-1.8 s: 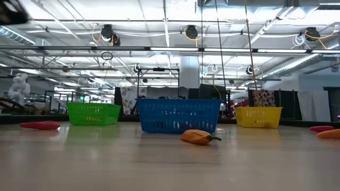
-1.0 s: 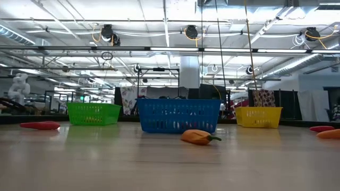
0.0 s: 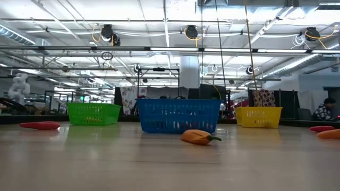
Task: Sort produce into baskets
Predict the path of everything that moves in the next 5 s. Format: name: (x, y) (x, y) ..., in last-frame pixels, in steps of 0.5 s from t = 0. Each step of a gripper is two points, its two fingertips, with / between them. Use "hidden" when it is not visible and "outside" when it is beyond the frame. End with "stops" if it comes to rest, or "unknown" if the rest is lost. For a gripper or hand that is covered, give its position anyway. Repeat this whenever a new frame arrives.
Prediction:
red chili pepper: hidden hidden (101, 72) (100, 85) (97, 88) (94, 102) (91, 117) (90, 120) stops
robot's left gripper: outside outside (107, 74)/(107, 74) (106, 87)/(106, 87) (100, 88)/(102, 89) (106, 88)/(110, 89) (179, 35)/(182, 26) (243, 50)/(249, 42) (309, 98)/(322, 98) (316, 114)/(330, 115) (313, 122)/(327, 124)

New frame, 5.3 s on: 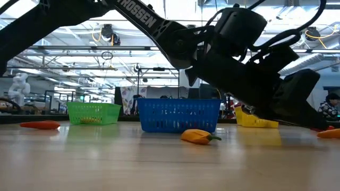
orange chili pepper: (330, 134) (330, 134) (332, 134) (314, 124) (266, 98) (211, 75) (134, 68) (93, 98) (92, 110) (91, 120) (91, 120)
blue plastic basket: (179, 115) (176, 115) (171, 115) stops
robot's left gripper: (315, 125)/(329, 126) (317, 124)/(332, 126) (321, 138)/(337, 142) (327, 143)/(335, 145) (317, 127)/(318, 127) (203, 62)/(204, 62) (128, 60)/(128, 60) (90, 88)/(90, 89) (93, 86)/(92, 89) (120, 74)/(121, 72) outside

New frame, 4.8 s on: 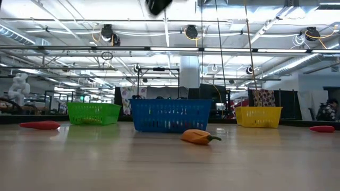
robot's left gripper: (187, 4)/outside outside outside outside outside outside outside outside (270, 58)/(270, 58) (255, 108)/(267, 108) (256, 126)/(271, 130)

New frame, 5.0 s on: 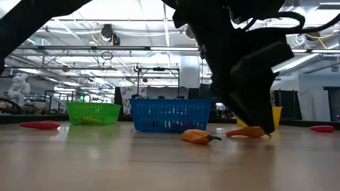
orange chili pepper: (248, 132) (248, 132) (248, 101) (194, 97) (141, 93) (97, 92) (96, 102) (94, 113) (93, 119) stops
robot's left gripper: (256, 126)/(271, 130) (253, 140)/(263, 144) (261, 108)/(263, 108) (151, 59)/(151, 60) (106, 90)/(107, 91) (103, 93)/(104, 94) (102, 88)/(105, 92) (168, 49)/(173, 43) (259, 80)/(271, 78) (294, 102)/(311, 103) (302, 127)/(319, 130)

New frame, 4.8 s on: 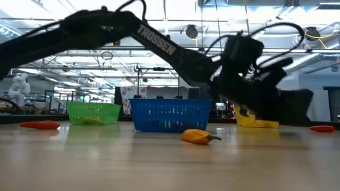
robot's left gripper: (293, 117)/(309, 119) (301, 131)/(317, 133) (301, 127)/(316, 128) (305, 128)/(321, 130) (305, 128)/(320, 130) (306, 129)/(319, 130) (306, 132)/(319, 133) stops
robot's right gripper: outside outside outside outside outside outside (308, 33)/(308, 33) (323, 83)/(323, 83) (325, 91)/(325, 91) (325, 101)/(325, 101) (325, 110)/(325, 110)

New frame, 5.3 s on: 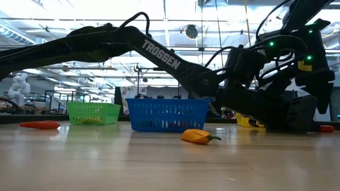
red chili pepper: (322, 129) (322, 129) (321, 129) (318, 129) (317, 129) (317, 129) (317, 129) (318, 120) (285, 96) (206, 68) (158, 73)
robot's left gripper: (309, 134)/(323, 135) (309, 134)/(323, 135) (310, 134)/(324, 135) (310, 134)/(324, 135) (310, 134)/(324, 136) (310, 135)/(324, 136) (309, 136)/(322, 138) (312, 135)/(313, 135) (290, 87)/(291, 87) (197, 57)/(197, 57) (154, 35)/(154, 35)
robot's right gripper: (326, 114)/(326, 114) outside outside (338, 132)/(338, 132) (336, 125)/(336, 125) (312, 92)/(312, 92) (285, 53)/(285, 53) (270, 11)/(270, 11) outside outside outside

